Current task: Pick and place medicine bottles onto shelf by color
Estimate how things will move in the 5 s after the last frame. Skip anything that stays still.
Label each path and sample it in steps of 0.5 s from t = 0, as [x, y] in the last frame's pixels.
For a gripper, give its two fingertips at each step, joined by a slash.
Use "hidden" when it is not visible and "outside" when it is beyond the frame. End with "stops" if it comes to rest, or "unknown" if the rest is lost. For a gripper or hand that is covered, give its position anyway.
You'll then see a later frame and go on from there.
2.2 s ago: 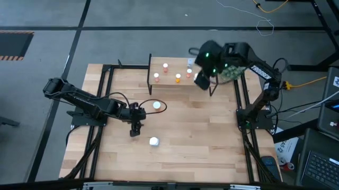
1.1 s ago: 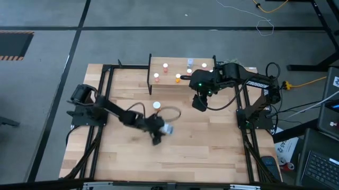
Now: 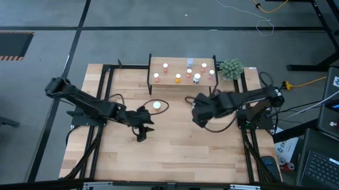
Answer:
white bottle with blue label: hidden hidden hidden hidden [200, 114] [200, 114] hidden [194, 100] [189, 103] [183, 106] [179, 108]
robot's left gripper: [154, 124]/[155, 130] [148, 117]/[149, 123] stops
robot's right gripper: [200, 111]/[205, 103] [193, 111]/[200, 107] [190, 105]/[197, 102] [192, 108]/[199, 105] [193, 109]/[198, 105] [188, 109]/[193, 106] [181, 107]/[186, 102] [191, 95]/[197, 92] [185, 99]/[190, 96] [175, 106]/[181, 104] [176, 105]/[181, 103]

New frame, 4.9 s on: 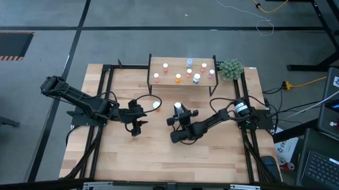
robot's right gripper: [175, 106]/[181, 104] [176, 101]/[182, 100] [174, 102]/[181, 100] [168, 106]/[175, 103] [172, 107]/[178, 104] [175, 107]/[181, 104] [176, 108]/[182, 105] [176, 109]/[182, 105] [175, 108]/[180, 105] [171, 110]/[175, 107] [180, 111]/[185, 109]

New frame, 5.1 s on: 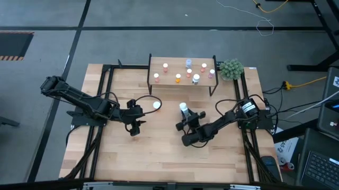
robot's right gripper: [182, 110]/[186, 108] [186, 105]/[191, 103] [184, 107]/[190, 105] [183, 108]/[191, 105] [180, 108]/[187, 104] [182, 105]/[188, 101] [179, 113]/[184, 108] [186, 115]/[193, 111] [186, 117]/[194, 112] [185, 115]/[193, 110] [186, 116]/[191, 113]

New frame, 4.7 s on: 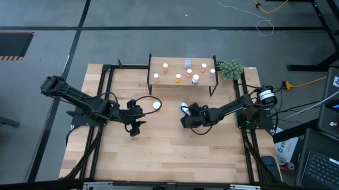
white bottle with blue label: [185, 108] [185, 108] hidden hidden [213, 131] [215, 133] [215, 134] hidden hidden hidden [214, 136]
robot's right gripper: [185, 115]/[192, 111] [186, 116]/[191, 113] [188, 120]/[193, 116] [198, 130]/[203, 126] [210, 136]/[215, 133] [215, 139]/[221, 136] [216, 140]/[222, 136] [214, 140]/[221, 137] [214, 136]/[221, 131] [206, 134]/[211, 126] [202, 155]/[207, 147]

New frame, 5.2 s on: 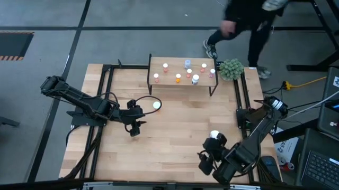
robot's left gripper: [146, 116]/[147, 122] [151, 111]/[152, 118] [155, 104]/[158, 112] [153, 99]/[158, 104] [155, 101]/[160, 106] [155, 101]/[160, 106] [156, 101]/[160, 107] stops
robot's right gripper: [198, 154]/[203, 146] [200, 142]/[207, 136] [202, 123]/[209, 117] [201, 116]/[209, 111] stops

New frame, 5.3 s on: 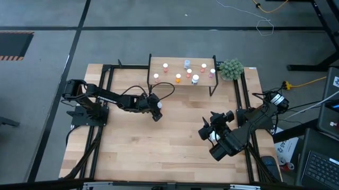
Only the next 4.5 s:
large orange bottle with white cap: [158, 106] [165, 102] [165, 84] [164, 77] stops
robot's left gripper: [157, 103]/[161, 108] [164, 99]/[167, 105] [164, 80]/[168, 86] [163, 73]/[167, 79] [163, 73]/[167, 79] [163, 74]/[167, 80] [163, 74]/[167, 80] [163, 71]/[168, 79] [165, 66]/[170, 74] [157, 76]/[159, 85]
robot's right gripper: [203, 117]/[211, 112] [203, 117]/[211, 112] [203, 117]/[211, 112] [203, 117]/[211, 112] [203, 118]/[211, 112] [203, 118]/[211, 112] [203, 118]/[211, 113] [204, 118]/[212, 113] [204, 118]/[212, 113] [215, 133]/[223, 129]

